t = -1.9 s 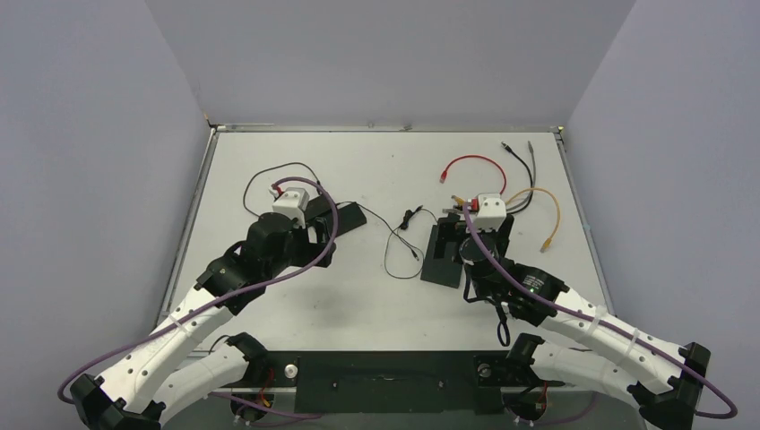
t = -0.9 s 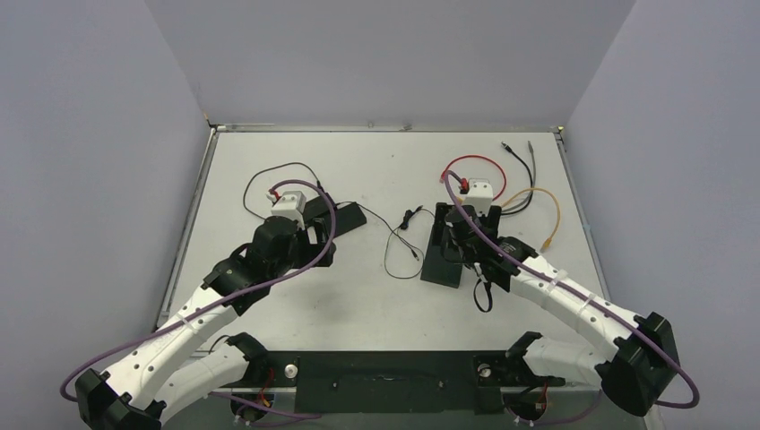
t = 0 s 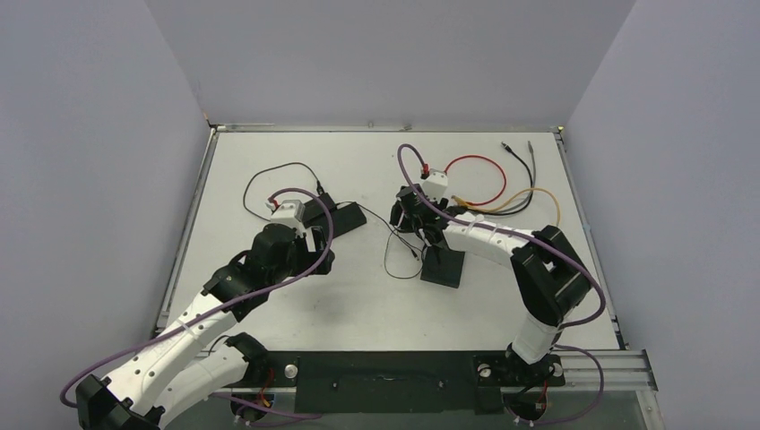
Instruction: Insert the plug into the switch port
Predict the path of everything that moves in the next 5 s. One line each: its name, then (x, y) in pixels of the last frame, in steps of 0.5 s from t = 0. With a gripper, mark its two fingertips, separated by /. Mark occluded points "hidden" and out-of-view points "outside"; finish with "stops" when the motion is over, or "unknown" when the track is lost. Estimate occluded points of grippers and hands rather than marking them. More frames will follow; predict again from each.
black barrel plug on thin cord: (414, 253) (414, 253) (414, 253) (414, 253) (414, 253) (414, 253) (414, 251) hidden hidden hidden (373, 242)
robot's left gripper: (306, 255)/(333, 254) (306, 256)/(332, 255) (305, 256)/(331, 256) (305, 257)/(332, 256) (304, 256)/(331, 255) (303, 257)/(329, 256) (303, 257)/(330, 256) (303, 258)/(329, 257) (303, 259)/(330, 259) (311, 254)/(338, 256) (333, 258)/(355, 266)
robot's right gripper: (400, 215)/(420, 222) (398, 221)/(409, 225) (400, 222)/(404, 224) (399, 220)/(405, 223) (393, 221)/(400, 224) (393, 223)/(400, 226) (397, 226)/(402, 228) (400, 228)/(400, 228) (404, 219)/(404, 219) (407, 243)/(407, 243) (394, 272)/(394, 272)

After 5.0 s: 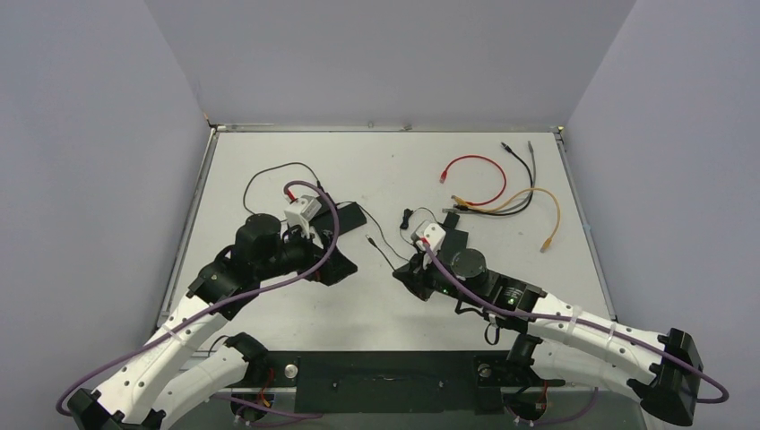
black barrel plug on thin cord: (373, 242) (367, 262) (361, 282) (360, 286) stops
robot's left gripper: (335, 258)/(356, 267) (352, 267)/(365, 276) (358, 277)/(364, 284) (358, 279)/(362, 286) (358, 283)/(360, 287) stops
robot's right gripper: (394, 273)/(394, 273) (388, 300)/(388, 300) (389, 308)/(389, 308) (394, 310)/(394, 310) (396, 307)/(396, 307) (395, 310)/(395, 310) (395, 310)/(395, 310) (397, 310)/(397, 310) (395, 314)/(397, 304) (383, 310)/(385, 295) (372, 297)/(373, 287)

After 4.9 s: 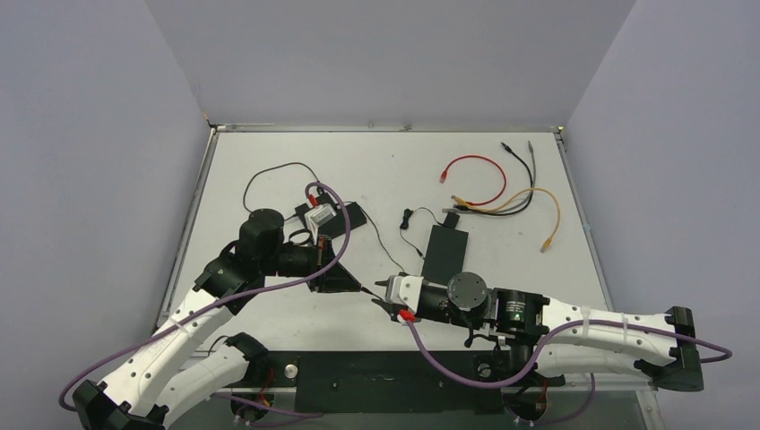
robot's left gripper: (361, 287)/(361, 287) (361, 286)/(361, 286) (361, 287)/(361, 287) (360, 287)/(360, 287) (355, 283)/(360, 288) (356, 279)/(361, 285) (361, 283)/(370, 288) (390, 295)/(401, 299) (446, 285)/(459, 290) (470, 286)/(484, 290) (471, 274)/(486, 278)
robot's right gripper: (372, 298)/(374, 288) (366, 296)/(368, 290) (365, 293)/(366, 290) (366, 290)/(366, 290) (377, 269)/(377, 269) (408, 195)/(408, 195) (457, 157)/(457, 157) (479, 202)/(479, 202) (491, 201)/(491, 201) (510, 196)/(510, 196) (516, 197)/(516, 197)

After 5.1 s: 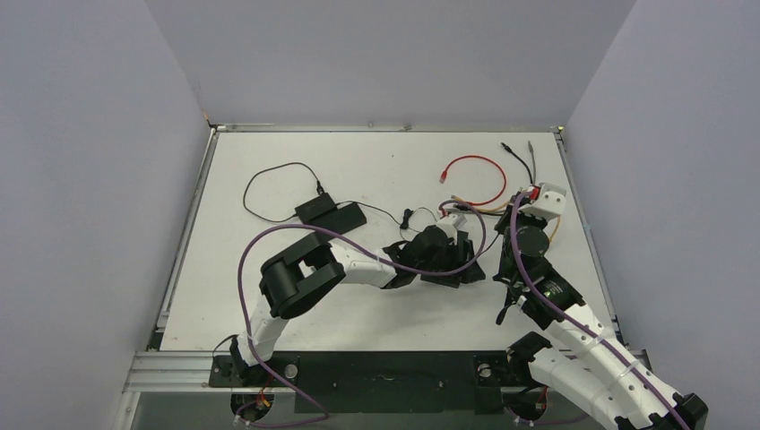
black network switch: (444, 255) (438, 245) (421, 227) (420, 227) (420, 227) (420, 227) (420, 227) (420, 227) (420, 227) (419, 231) (413, 248)
robot's left gripper: (470, 271)/(485, 275) (444, 266)/(458, 268) (384, 247)/(399, 245) (363, 251)/(377, 248) (358, 257)/(372, 255) (354, 262)/(369, 261) (354, 265)/(368, 265) stops
robot's right gripper: (516, 197)/(516, 197) (517, 198)/(517, 198) (514, 199)/(514, 199) (504, 175)/(504, 175) (485, 111)/(485, 111) (457, 116)/(457, 116) (441, 177)/(441, 177) (428, 196)/(428, 196) (433, 200)/(433, 200) (430, 210)/(430, 210) (435, 236)/(435, 236)

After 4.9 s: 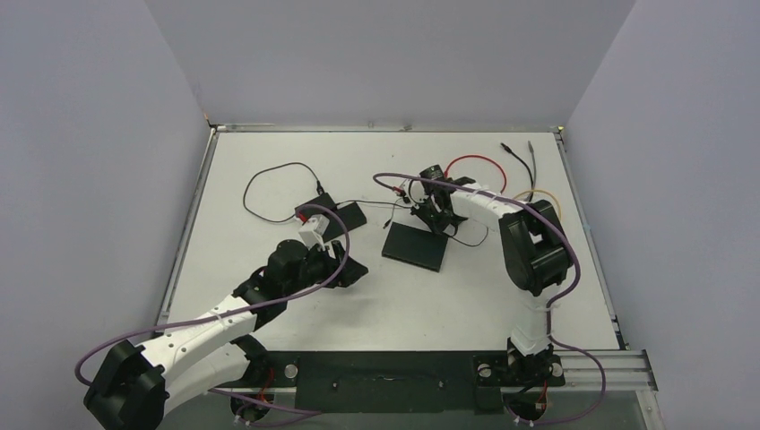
black network switch: (414, 246) (400, 261) (378, 273) (367, 278) (367, 278) (370, 279) (375, 283) (379, 288) stops
small black power adapter: (454, 220) hidden (439, 233) stops
robot's left gripper: (354, 268)/(367, 269) (354, 274)/(367, 274) (352, 280)/(365, 280) (339, 277)/(354, 275) (333, 271)/(350, 266) (347, 259)/(362, 256) (369, 261)/(382, 260) (372, 263)/(384, 263) stops
robot's right gripper: (434, 232)/(434, 232) (423, 257)/(423, 257) (402, 278)/(402, 278) (397, 295)/(397, 295) (404, 269)/(404, 269) (399, 270)/(399, 270) (409, 283)/(409, 283) (416, 288)/(416, 288) stops

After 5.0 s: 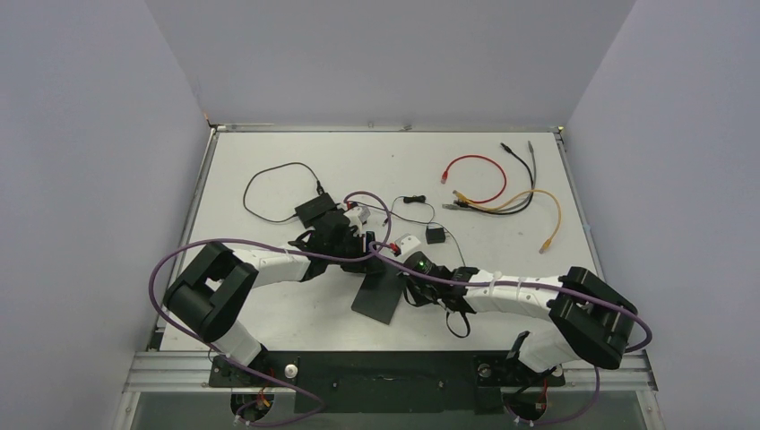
robot's left gripper: (374, 266)/(386, 267) (374, 267)/(386, 269) (374, 268)/(386, 269) (374, 268)/(385, 270) (374, 270)/(386, 273) (372, 274)/(384, 278) (372, 276)/(383, 279) (372, 276)/(383, 279) (368, 275)/(382, 279) (364, 268)/(378, 268) (355, 268)/(370, 267)
robot's right gripper: (413, 288)/(413, 288) (413, 288)/(413, 288) (412, 287)/(412, 287) (411, 290)/(411, 290) (410, 290)/(410, 290) (409, 292)/(409, 292) (408, 292)/(408, 292) (406, 289)/(406, 289) (404, 285)/(404, 285) (402, 280)/(402, 279) (405, 263)/(411, 256)

